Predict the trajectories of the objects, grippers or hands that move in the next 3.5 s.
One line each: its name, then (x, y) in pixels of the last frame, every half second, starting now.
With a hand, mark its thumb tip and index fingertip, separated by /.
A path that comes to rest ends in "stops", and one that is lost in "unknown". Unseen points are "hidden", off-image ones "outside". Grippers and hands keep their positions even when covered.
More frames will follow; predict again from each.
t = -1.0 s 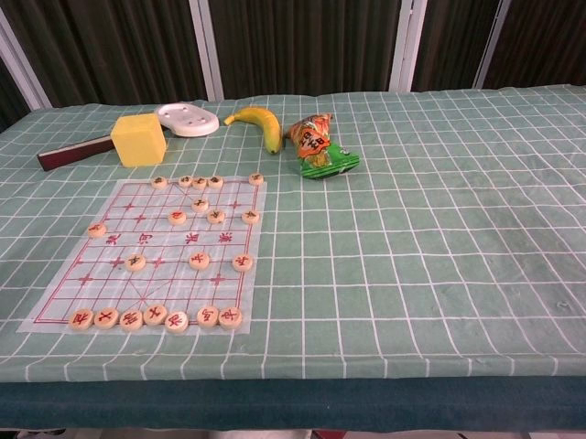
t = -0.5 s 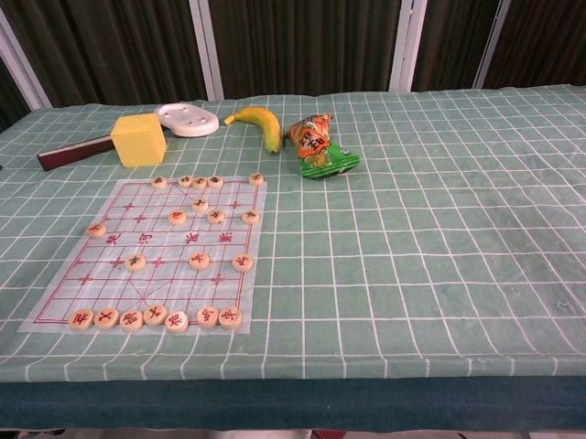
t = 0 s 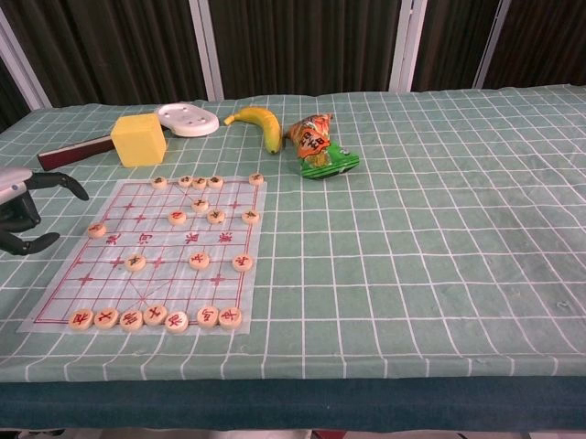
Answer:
round wooden chess piece with red character: (96, 230) (96, 230) (96, 230) (96, 230) (98, 223) (129, 209) (138, 209) (137, 215)
left robot hand: (59, 235)/(87, 198) (82, 234)/(97, 212) (89, 239)/(104, 218) (92, 241)/(104, 225) (96, 231)/(106, 218) (127, 218)/(136, 203) (138, 218)/(146, 202) (136, 223)/(145, 209)

